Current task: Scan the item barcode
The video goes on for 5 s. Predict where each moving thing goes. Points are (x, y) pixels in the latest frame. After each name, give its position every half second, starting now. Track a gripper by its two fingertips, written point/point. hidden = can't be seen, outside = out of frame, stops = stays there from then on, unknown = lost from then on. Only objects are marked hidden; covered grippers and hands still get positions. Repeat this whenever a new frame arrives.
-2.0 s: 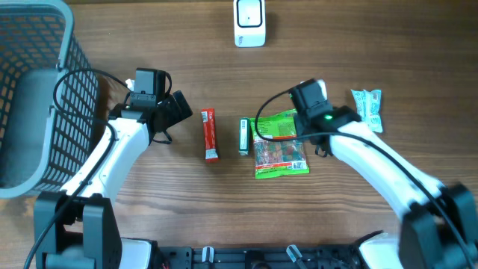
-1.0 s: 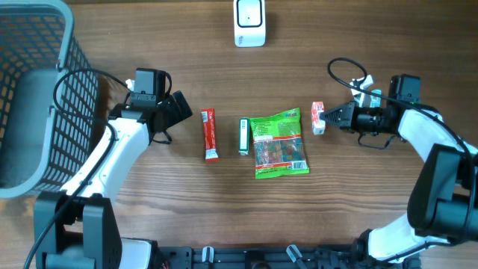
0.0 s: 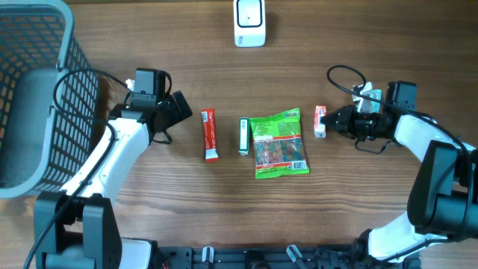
right gripper: (322, 117)/(322, 123) (323, 118)/(323, 124) (320, 115)/(319, 126) (316, 112)/(315, 129) (313, 109)/(311, 131) (310, 94)/(308, 118) (304, 83)/(300, 109) (295, 87)/(292, 113) (291, 92)/(289, 118) (290, 97)/(290, 123) (294, 107)/(294, 132)

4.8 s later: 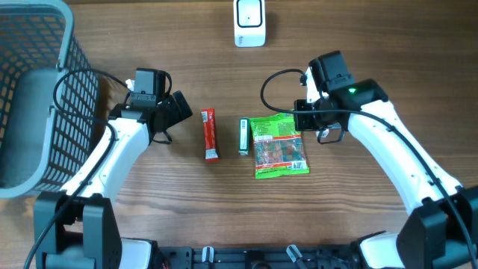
slim dark green pack: (244, 136) (244, 136) (244, 136) (244, 136) (244, 136) (242, 137) (237, 139) (231, 141) stops
right gripper: (295, 102)/(296, 129) (292, 113)/(292, 137) (282, 117)/(282, 140) (263, 116)/(260, 141) (251, 116)/(248, 140) (245, 120)/(243, 142) (243, 124)/(240, 144) (236, 131)/(236, 151) (268, 106)/(264, 133) (293, 121)/(291, 146) (320, 92)/(315, 116)

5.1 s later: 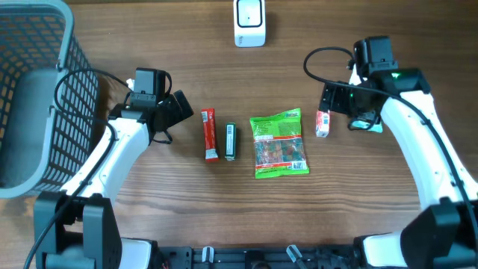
small red and white pack: (323, 123) (321, 123) (318, 122) (312, 120) (312, 120) (312, 120) hidden hidden hidden hidden hidden
right gripper: (325, 86)/(320, 110) (321, 92)/(317, 115) (316, 98)/(313, 119) (309, 100)/(306, 115) (320, 101)/(318, 113) (316, 112)/(315, 124) outside outside outside outside outside

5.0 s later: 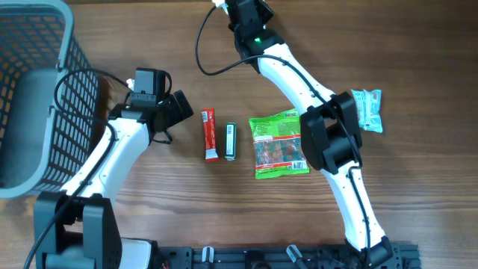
small red and white pack: hidden hidden (254, 7) hidden hidden (316, 42) (341, 72) (344, 98) (351, 110) (366, 109) (366, 109)
light teal packet: (367, 111) (367, 111) (367, 111) (367, 111) (367, 111) (367, 111) (367, 111) (367, 111) (373, 111) (383, 112) (383, 112)
right gripper: outside outside (246, 4)/(263, 9) outside (276, 11)/(288, 37) (310, 33)/(316, 59) (338, 52)/(341, 75) (338, 79)/(342, 97) (341, 95)/(345, 111) (351, 85)/(353, 105) (312, 87)/(314, 111)

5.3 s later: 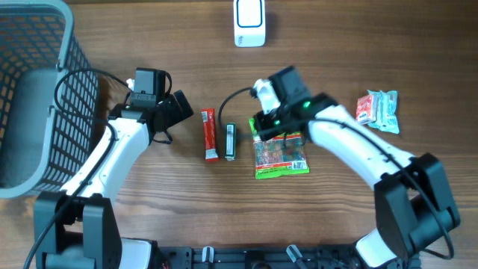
green snack bag: (279, 143) (281, 144) (302, 150) (299, 150) (297, 147) (299, 140) (302, 134) stops
left gripper: (181, 91)/(193, 114) (181, 91)/(193, 114) (181, 91)/(193, 114) (181, 91)/(193, 114) (181, 91)/(193, 113) (181, 90)/(193, 112) (181, 89)/(194, 111) (213, 99)/(222, 121) (245, 109)/(249, 130) (276, 120)/(277, 139) (275, 119)/(276, 139)
right gripper: (256, 118)/(262, 139) (261, 130)/(269, 148) (285, 129)/(290, 147) (275, 152)/(283, 172) (287, 155)/(291, 177) (296, 126)/(297, 150) (305, 97)/(303, 123) (312, 105)/(309, 127) (318, 112)/(314, 131) (325, 120)/(320, 134) (316, 125)/(312, 137)

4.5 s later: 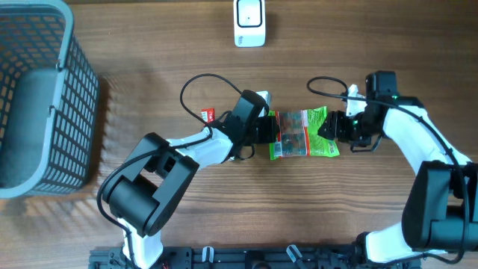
green snack bag: (302, 134) (299, 135) (297, 136) (294, 137) (292, 140) (291, 142) (290, 142) (296, 135) (302, 128) (307, 116) (308, 64)
left gripper: (276, 120)/(277, 139) (275, 119)/(276, 139) (274, 119)/(275, 139) (273, 118)/(273, 140) (273, 118)/(273, 140) (273, 118)/(273, 140) (266, 115)/(267, 137) (231, 104)/(236, 126) (196, 92)/(206, 114) (165, 84)/(178, 106) (149, 82)/(164, 104)
right gripper: (325, 120)/(320, 134) (316, 125)/(312, 137) (307, 131)/(304, 140) (298, 137)/(297, 143) (296, 139)/(303, 150) (295, 140)/(310, 156) (295, 140)/(315, 159) (301, 133)/(314, 147) (308, 125)/(314, 135) (311, 114)/(311, 120) (308, 70)/(308, 76)

